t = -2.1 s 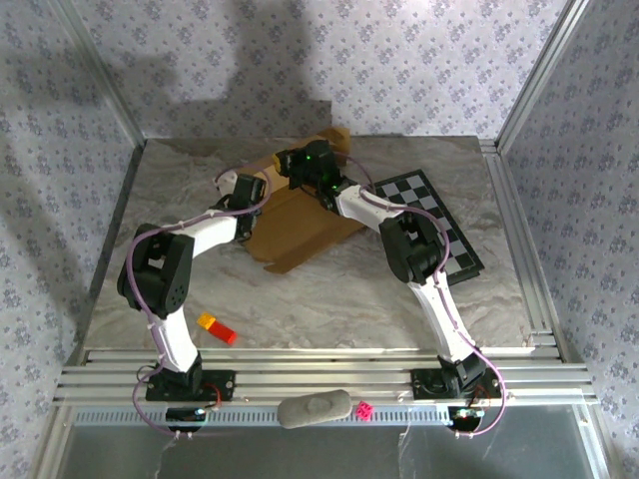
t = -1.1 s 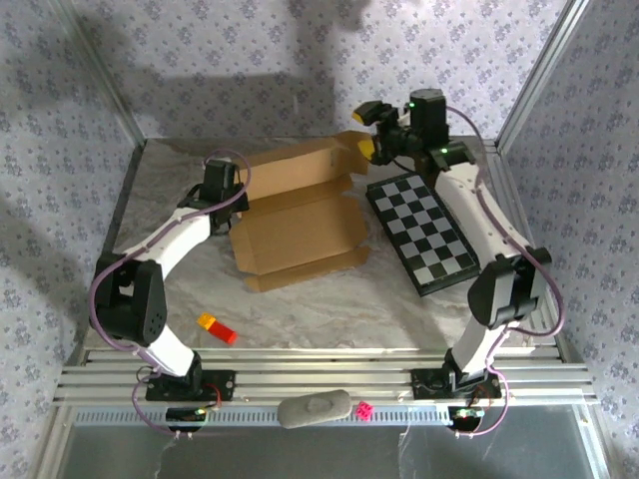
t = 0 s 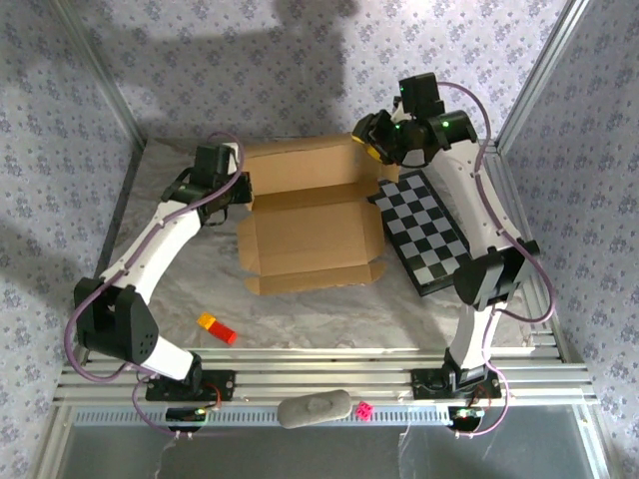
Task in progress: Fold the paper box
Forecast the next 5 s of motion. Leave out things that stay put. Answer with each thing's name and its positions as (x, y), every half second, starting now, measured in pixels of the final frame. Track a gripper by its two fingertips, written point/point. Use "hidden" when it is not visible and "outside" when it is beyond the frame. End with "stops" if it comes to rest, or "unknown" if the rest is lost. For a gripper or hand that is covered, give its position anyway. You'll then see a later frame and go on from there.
brown cardboard box: (313, 214) (316, 215) (313, 211) (308, 197) (306, 183) stops
robot's left gripper: (243, 185)/(244, 185) (248, 185)/(249, 185) (246, 187)/(247, 187) (234, 178)/(235, 177) (232, 174)/(233, 174) (234, 176)/(235, 175) (233, 173)/(235, 173) stops
robot's right gripper: (355, 137)/(367, 150) (352, 136)/(360, 147) (349, 137)/(350, 139) (395, 157)/(401, 169) (384, 167)/(391, 186) (362, 151)/(369, 169) (351, 146)/(358, 162) (347, 157)/(350, 162) (348, 155)/(356, 164) (385, 122)/(404, 125) (369, 120)/(393, 111)

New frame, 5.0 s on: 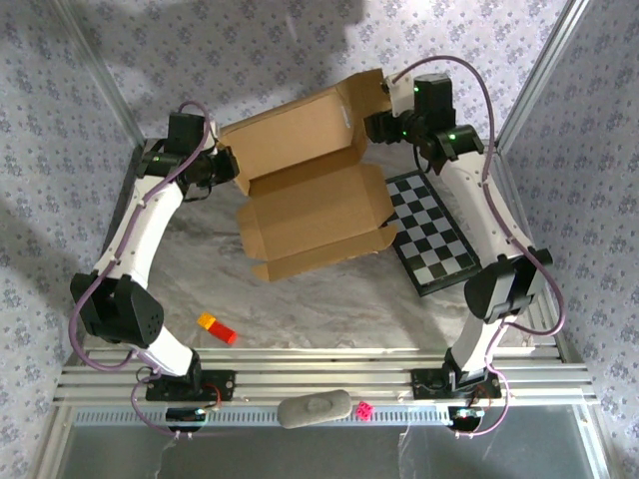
robot's right gripper: (369, 120)/(393, 111) (379, 106)/(398, 99) (376, 106)/(377, 106) (378, 113)/(378, 113) (390, 97)/(419, 102) (391, 98)/(396, 105) (370, 112)/(373, 119) (357, 127)/(362, 132) (348, 136)/(360, 136) (339, 141)/(355, 136) (352, 134)/(354, 133)

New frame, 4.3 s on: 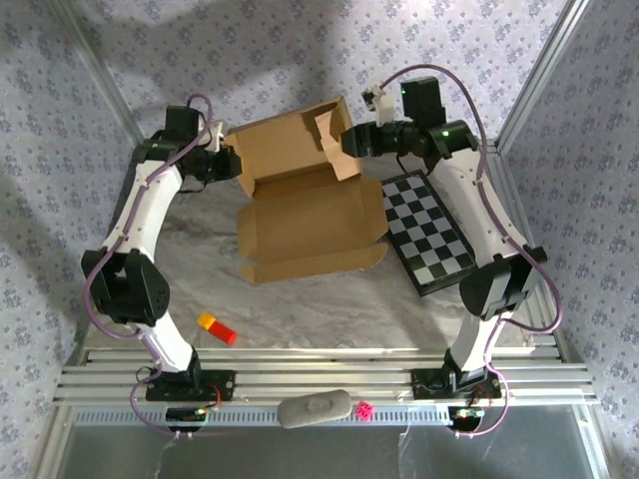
robot's right gripper: (339, 142)/(354, 138) (342, 139)/(353, 135) (355, 132)/(355, 132) (344, 125)/(350, 123) (350, 120)/(350, 120) (351, 124)/(352, 124) (352, 129)/(364, 125) (344, 121)/(358, 117) (355, 118)/(357, 117) (359, 116)/(361, 116) (356, 119)/(375, 114)

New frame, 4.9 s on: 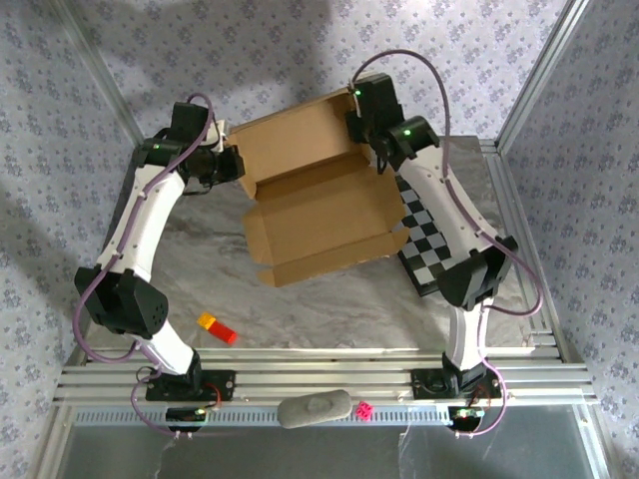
robot's right gripper: (356, 120)/(375, 115) (357, 126)/(373, 122) (344, 132)/(370, 123) (364, 131)/(365, 131) (361, 129)/(366, 127) (342, 125)/(369, 114) (362, 115)/(362, 115) (362, 116)/(367, 114) (369, 124)/(402, 119) (370, 134)/(403, 128) (354, 112)/(378, 106)

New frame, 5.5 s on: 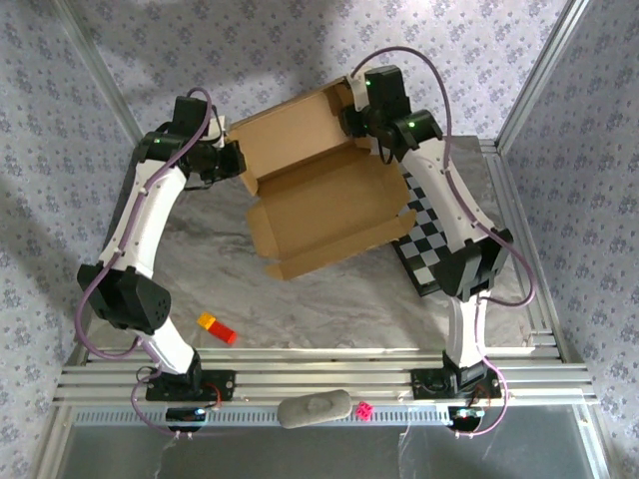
robot's left gripper: (241, 168)/(242, 168) (241, 169)/(243, 168) (240, 171)/(241, 171) (240, 169)/(241, 169) (240, 166)/(241, 165) (241, 166)/(242, 165) (243, 165)/(245, 165) (242, 164)/(243, 164) (241, 165)/(242, 165) (237, 184)/(238, 183) (237, 187)/(238, 186)
robot's right gripper: (347, 115)/(361, 110) (359, 110)/(361, 109) (354, 120)/(367, 115) (350, 118)/(369, 112) (352, 115)/(364, 111) (360, 124)/(374, 119) (366, 121)/(367, 120) (352, 123)/(377, 115) (381, 109)/(413, 112) (373, 208)/(395, 222) (344, 216)/(359, 227)

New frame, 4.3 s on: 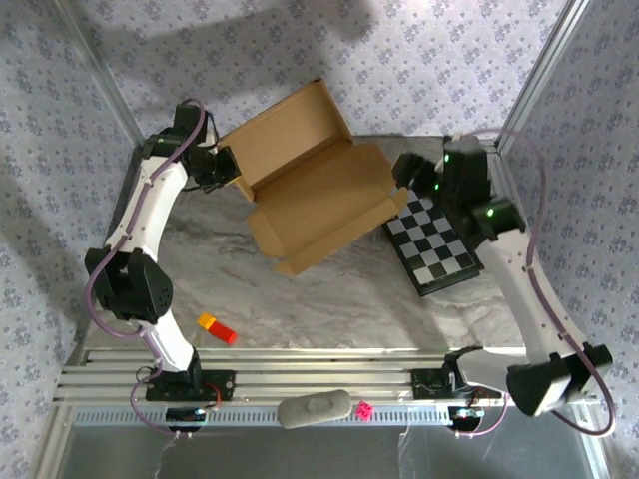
brown cardboard box: (310, 180) (310, 180) (310, 180) (312, 190) (314, 208) (316, 227) (320, 221) (321, 215) (322, 213) (321, 216) (320, 218)
robot's left gripper: (236, 177)/(237, 176) (237, 186)/(238, 185) (238, 193)/(239, 192) (239, 218)/(252, 206) (235, 184)/(251, 175) (267, 144)/(289, 156) (294, 136)/(309, 159) (309, 151)/(312, 155) (307, 155)/(307, 155) (292, 175)/(292, 175) (279, 175)/(279, 175)
robot's right gripper: (400, 164)/(425, 178) (357, 212)/(375, 226) (351, 213)/(351, 213) (360, 216)/(361, 217) (365, 219)/(366, 219) (369, 199)/(370, 199) (366, 189)/(367, 188) (366, 184)/(367, 184) (357, 184)/(360, 182) (363, 160)/(382, 158) (429, 206)/(435, 224)

